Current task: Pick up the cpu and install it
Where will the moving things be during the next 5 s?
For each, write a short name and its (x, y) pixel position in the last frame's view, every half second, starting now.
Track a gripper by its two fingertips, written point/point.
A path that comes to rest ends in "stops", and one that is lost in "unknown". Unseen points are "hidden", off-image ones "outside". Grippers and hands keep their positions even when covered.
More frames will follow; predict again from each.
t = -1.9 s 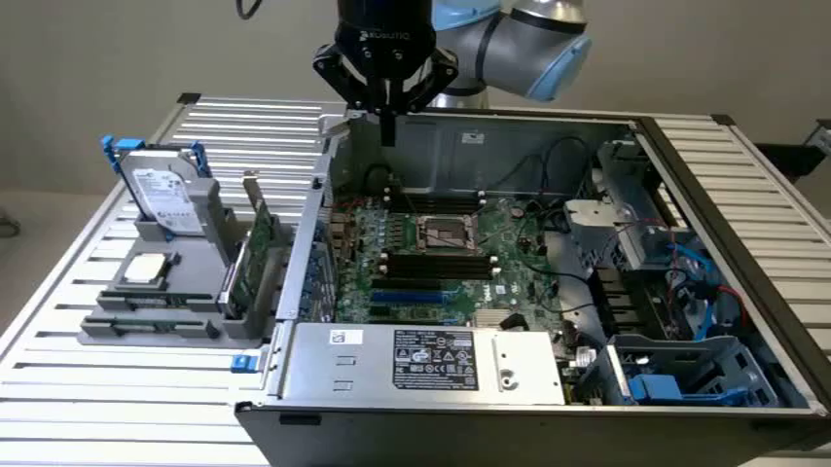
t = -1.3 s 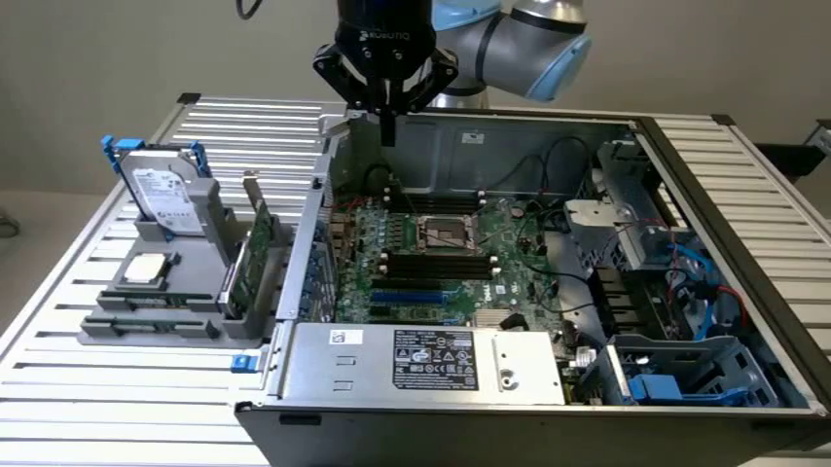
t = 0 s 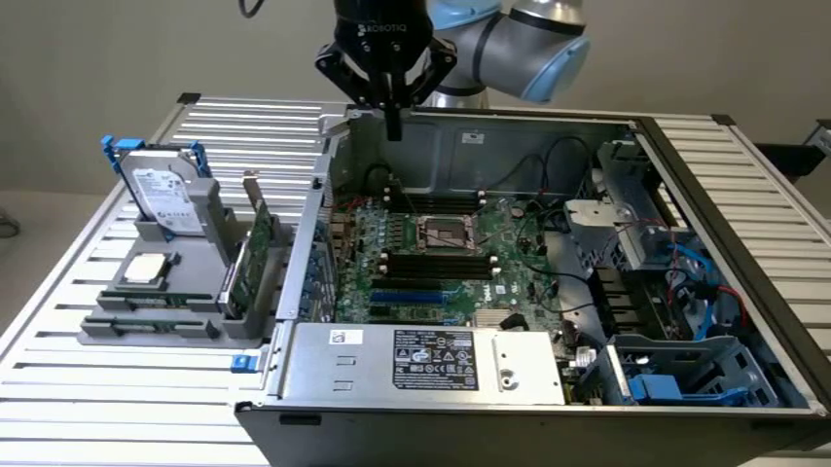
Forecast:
gripper: (396, 137)/(395, 137) (399, 135)/(398, 135) (393, 136)/(392, 136) (374, 134)/(374, 134) (355, 133)/(355, 133) (345, 132)/(344, 132) (336, 131)/(336, 131) (330, 132)/(330, 132) (321, 132)/(320, 132) (311, 132)/(310, 132) (309, 132)/(308, 132)

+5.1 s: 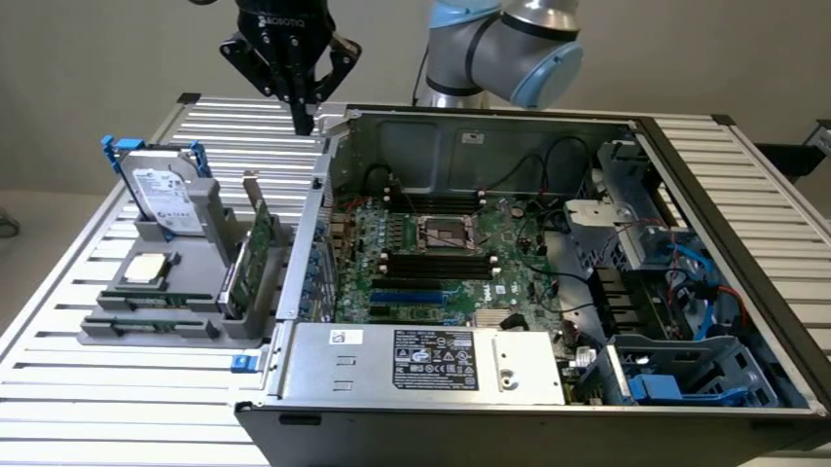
gripper: (307, 132)/(306, 132) (286, 131)/(285, 131) (264, 130)/(263, 130) (243, 129)/(242, 129) (221, 130)/(221, 130) (200, 130)/(199, 130) (178, 131)/(178, 131) (157, 131)/(156, 131) (136, 132)/(135, 132) (115, 133)/(114, 133) (104, 133)/(104, 133)

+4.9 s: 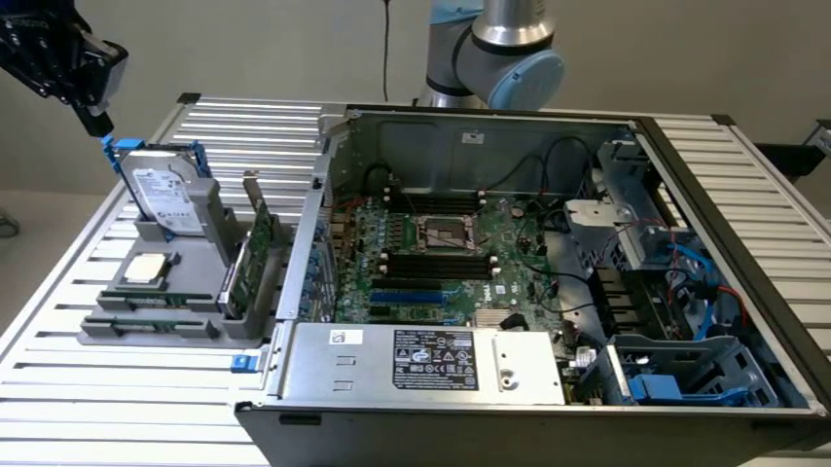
gripper: (104, 133)/(104, 133) (104, 133)/(104, 133) (104, 133)/(104, 133) (105, 133)/(103, 133) (114, 134)/(94, 132) (121, 134)/(86, 130) (125, 139)/(80, 134) (127, 145)/(81, 141) (128, 150)/(82, 148) (130, 158)/(83, 156) (125, 167)/(78, 165)

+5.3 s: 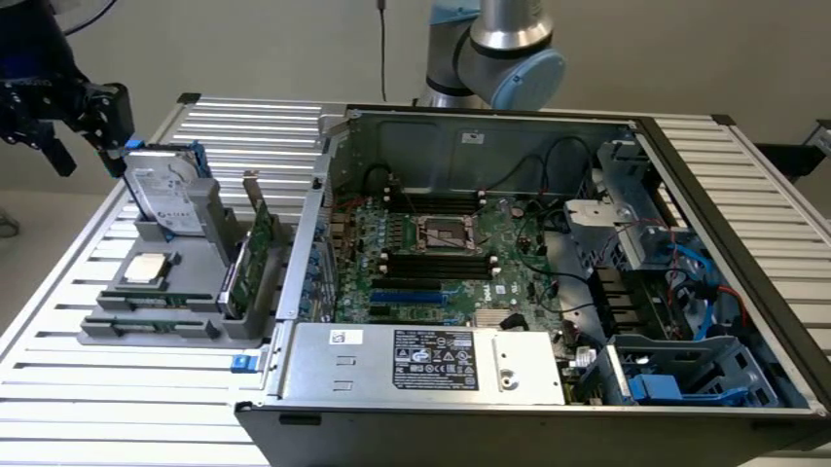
gripper: (119, 174)/(72, 173) (114, 192)/(66, 191) (119, 205)/(71, 204) (138, 212)/(91, 212) (142, 218)/(96, 218) (144, 224)/(98, 223) (146, 229)/(97, 228) (148, 233)/(97, 232) (152, 236)/(102, 235) (159, 238)/(103, 237) (161, 241)/(107, 240)

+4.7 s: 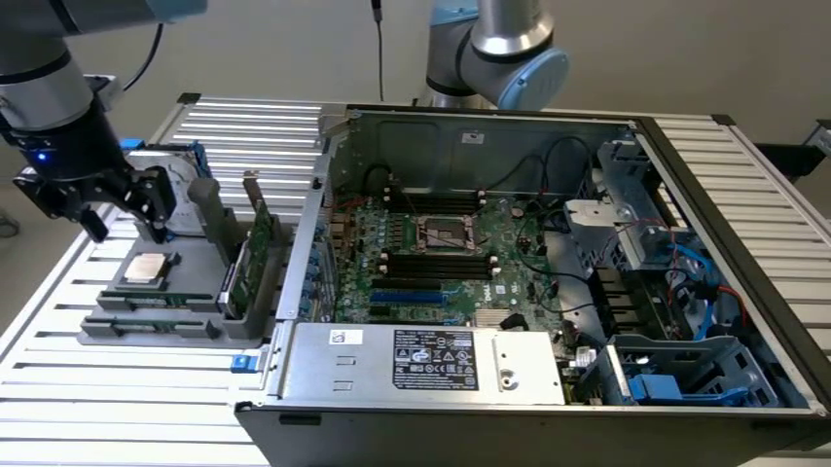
gripper: (160, 239)/(105, 238) (159, 243)/(105, 242) (156, 247)/(102, 246) (158, 251)/(106, 251) (161, 256)/(109, 255) (165, 260)/(113, 259) (167, 262)/(117, 260) stops

